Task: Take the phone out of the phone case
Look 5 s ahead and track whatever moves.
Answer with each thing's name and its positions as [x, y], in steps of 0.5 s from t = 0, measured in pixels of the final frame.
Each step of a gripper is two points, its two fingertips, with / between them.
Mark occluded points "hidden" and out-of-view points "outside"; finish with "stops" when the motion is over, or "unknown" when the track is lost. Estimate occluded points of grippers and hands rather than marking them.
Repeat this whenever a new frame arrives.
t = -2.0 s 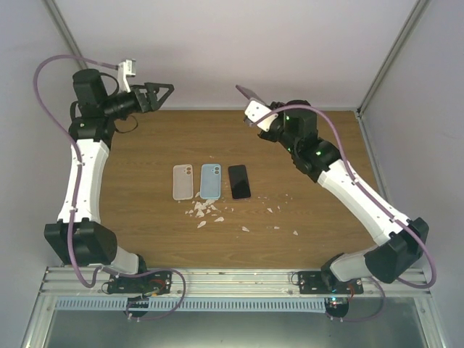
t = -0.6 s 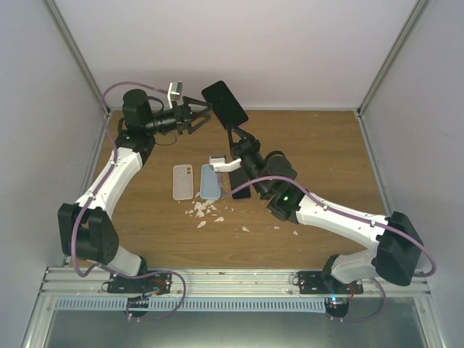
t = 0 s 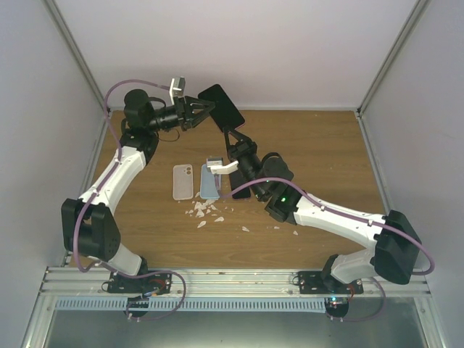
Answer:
black phone with pink rim: [221, 108] [221, 108] [219, 110] [214, 111] [226, 122] [244, 140] [250, 151] [250, 152] [258, 157] [262, 171] [263, 177]
robot's left gripper: [214, 109]/[214, 105] [214, 107]/[214, 106] [212, 108]/[212, 107] [207, 108]/[208, 108] [217, 117]/[217, 117] [239, 136]/[239, 137] [245, 146]/[245, 148] [245, 144]/[245, 149] [231, 136]/[237, 146] [227, 135]/[235, 145] [225, 137]/[233, 146]
robot's right gripper: [226, 129]/[226, 128] [226, 130]/[226, 128] [227, 137]/[228, 122] [228, 137]/[238, 107] [249, 134]/[265, 107] [255, 146]/[261, 133] [256, 152]/[258, 148] [258, 151]/[259, 150] [268, 153]/[268, 153] [269, 169]/[270, 169] [268, 177]/[269, 177]

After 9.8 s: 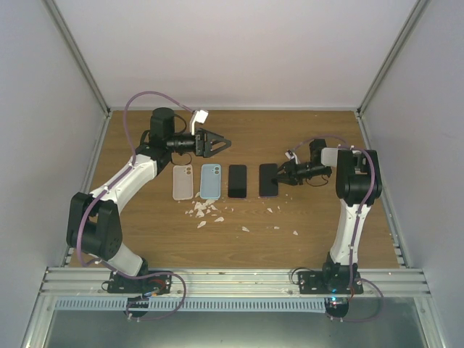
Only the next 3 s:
robot's left gripper: [222, 139]/[230, 144] [222, 139]/[230, 144] [221, 138]/[229, 143] [220, 138]/[228, 143] [215, 137]/[224, 141] [181, 97]/[198, 101] [140, 105]/[160, 106]
robot's right gripper: [271, 176]/[274, 179] [269, 170]/[276, 178] [266, 171]/[276, 178] [265, 172]/[277, 178] [266, 166]/[279, 169] [282, 144]/[296, 143] [317, 137]/[333, 135]

